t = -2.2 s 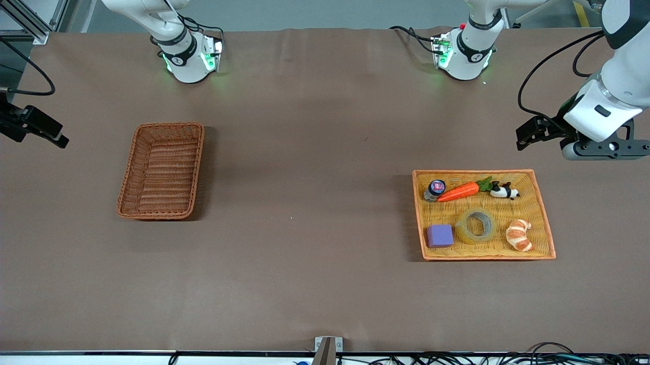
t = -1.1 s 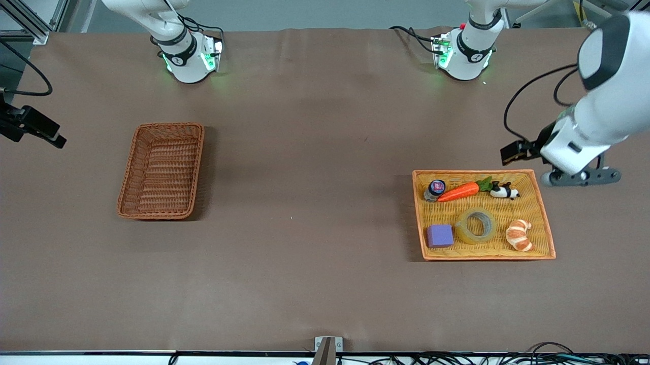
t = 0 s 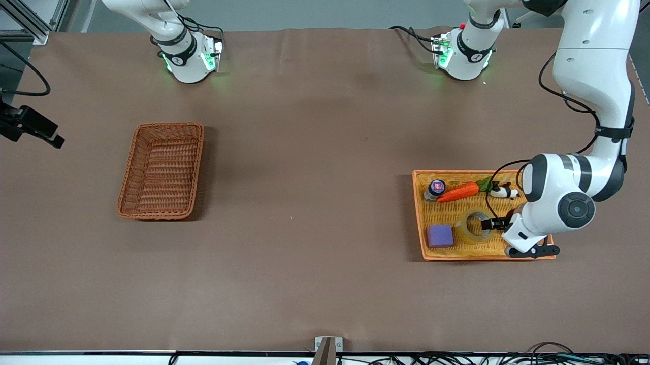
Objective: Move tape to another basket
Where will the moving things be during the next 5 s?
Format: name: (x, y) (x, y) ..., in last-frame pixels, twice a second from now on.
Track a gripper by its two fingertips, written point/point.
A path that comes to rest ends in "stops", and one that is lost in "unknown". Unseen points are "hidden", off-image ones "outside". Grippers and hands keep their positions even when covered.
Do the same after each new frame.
yellowish tape roll: (475, 226) (475, 226) (477, 227) (484, 228) (428, 216) (349, 200) (310, 203) (285, 192) (286, 193) (291, 195) (291, 195)
robot's left gripper: (487, 226)/(516, 224) (479, 223)/(502, 222) (489, 225)/(495, 225) (508, 233)/(515, 234) (438, 212)/(446, 214) (359, 202)/(366, 204) (321, 203)/(327, 203) (297, 191)/(303, 191) (289, 191)/(302, 190) (305, 193)/(327, 189) (384, 201)/(419, 197)
robot's right gripper: (20, 138)/(60, 144) (20, 138)/(60, 144) (20, 138)/(60, 144) (20, 138)/(60, 144) (19, 138)/(59, 145) (12, 139)/(55, 141) (58, 168)/(95, 169) (139, 204)/(171, 201) (188, 211)/(218, 207) (218, 211)/(247, 208) (254, 196)/(281, 198)

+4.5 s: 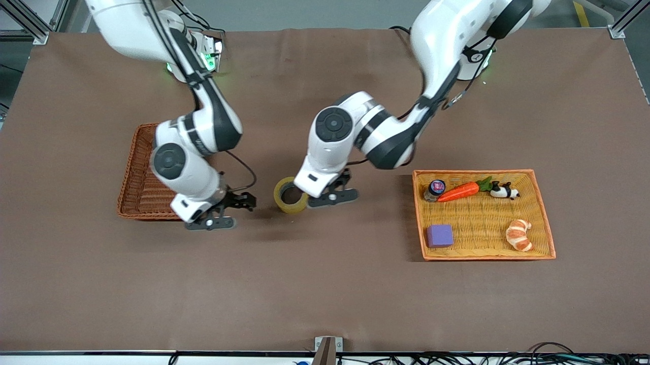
yellowish tape roll: (291, 195) (291, 195) (291, 195) (290, 197) (266, 200) (203, 192) (150, 171) (156, 168) (163, 167) stops
robot's left gripper: (309, 192)/(331, 188) (388, 202)/(423, 197) (426, 192)/(463, 190) (447, 178)/(486, 179) (480, 164)/(518, 164) (499, 159)/(538, 157) (506, 158)/(544, 156) (520, 155)/(558, 152) (525, 146)/(565, 144) (528, 146)/(569, 146) (530, 148)/(571, 147)
robot's right gripper: (221, 210)/(250, 208) (255, 196)/(282, 198) (264, 195)/(290, 198) (268, 199)/(281, 201) (258, 200)/(264, 201) (179, 191)/(186, 192) (127, 173)/(134, 172) (140, 171)/(146, 170) (145, 170)/(155, 169) (122, 181)/(150, 178) (66, 180)/(102, 176)

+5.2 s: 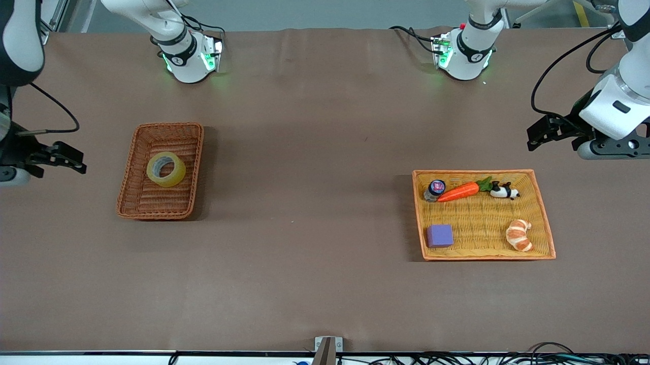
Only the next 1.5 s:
robot's right gripper: (44, 174)/(84, 170) (11, 155)/(55, 154) (22, 144)/(64, 146) (20, 140)/(62, 142)

